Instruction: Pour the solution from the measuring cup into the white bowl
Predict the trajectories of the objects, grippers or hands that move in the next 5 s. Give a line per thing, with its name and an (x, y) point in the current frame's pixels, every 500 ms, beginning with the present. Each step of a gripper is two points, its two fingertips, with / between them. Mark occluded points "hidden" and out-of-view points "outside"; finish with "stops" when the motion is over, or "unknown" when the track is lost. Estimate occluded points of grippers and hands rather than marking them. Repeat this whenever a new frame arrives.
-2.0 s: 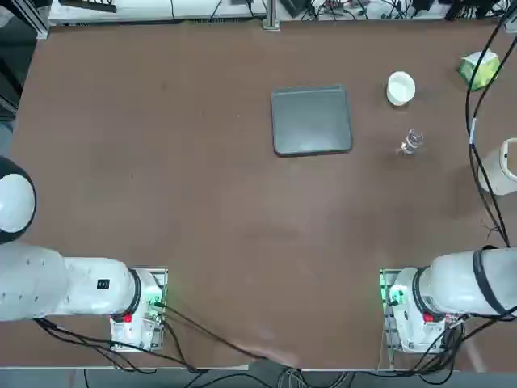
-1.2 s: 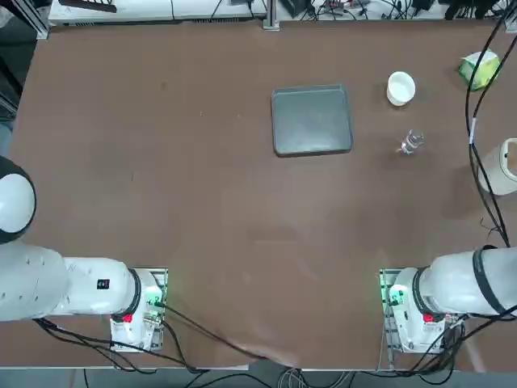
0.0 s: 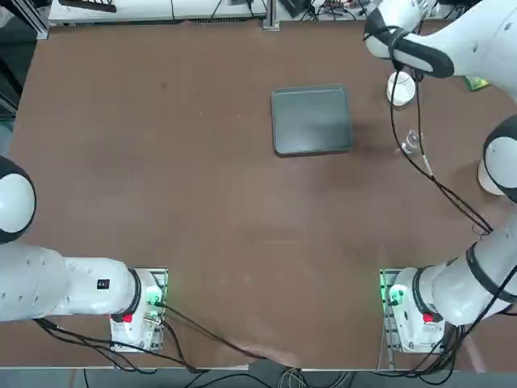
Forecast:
black two-finger gripper: (402, 67)/(420, 80) (402, 89)/(413, 105) (403, 110)/(408, 127) (406, 118)/(406, 137) (410, 122)/(407, 143) (411, 124)/(407, 144) (413, 125)/(408, 145) (414, 129)/(409, 150) (414, 132)/(410, 153) stops

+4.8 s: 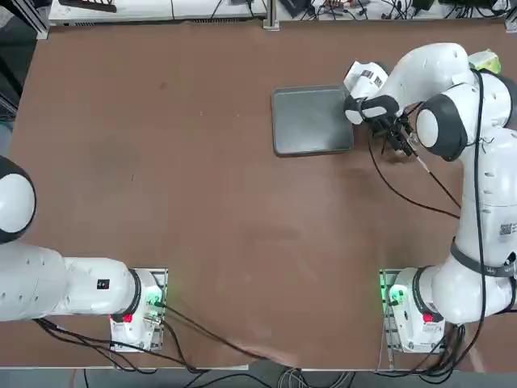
small clear measuring cup: (412, 142) (412, 142) (412, 142) (410, 141) (408, 129) (404, 106) (402, 95) hidden hidden hidden hidden
black two-finger gripper: (414, 133)/(410, 154) (414, 134)/(411, 154) (414, 135)/(411, 154) (413, 134)/(410, 151) (409, 123)/(406, 140) (404, 99)/(401, 116) (402, 83)/(398, 99) (402, 79)/(398, 95) (402, 77)/(399, 93) (402, 75)/(400, 91) (400, 74)/(402, 89)

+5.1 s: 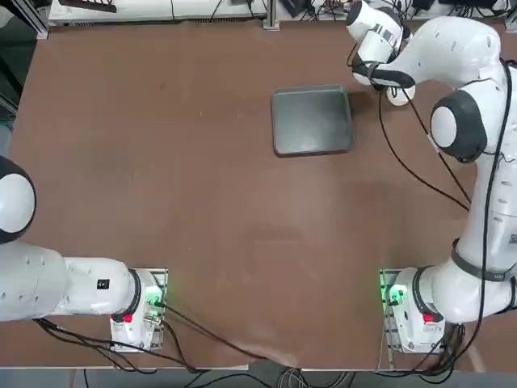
black two-finger gripper: (400, 74)/(402, 89) (399, 74)/(403, 89) (398, 74)/(404, 89) (397, 75)/(405, 89) (396, 75)/(406, 90) (395, 77)/(406, 89) (394, 77)/(407, 88) stops

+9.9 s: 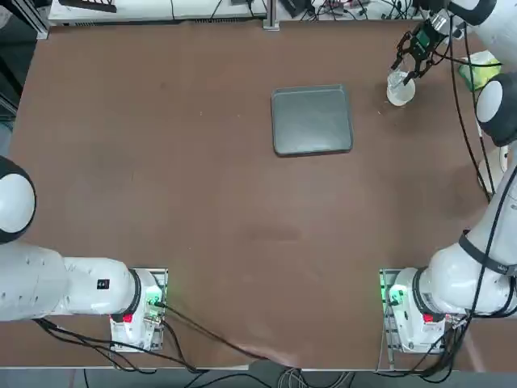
small clear measuring cup: (398, 78) (399, 76) (402, 75) (405, 78) (408, 81) (413, 84) (420, 89) (424, 98) (420, 121) (417, 134) (415, 137)
black two-finger gripper: (393, 69)/(405, 83) (393, 65)/(405, 82) (397, 65)/(406, 82) (400, 67)/(408, 86) (404, 72)/(413, 89) (408, 77)/(418, 93) (415, 83)/(426, 98) (419, 93)/(430, 108) (417, 115)/(423, 133) (416, 126)/(418, 146) (415, 127)/(416, 148)

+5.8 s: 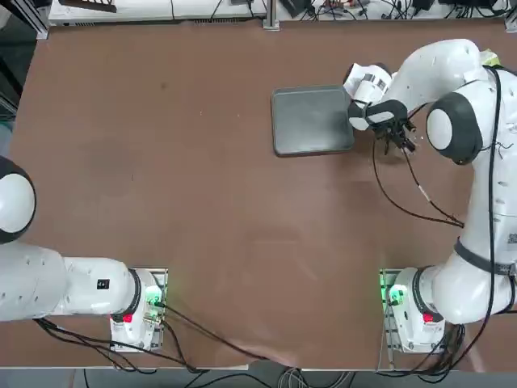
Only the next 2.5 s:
black two-finger gripper: (414, 129)/(413, 150) (411, 126)/(410, 147) (403, 110)/(409, 126) (410, 76)/(429, 85) (441, 42)/(472, 46) (463, 33)/(496, 38)

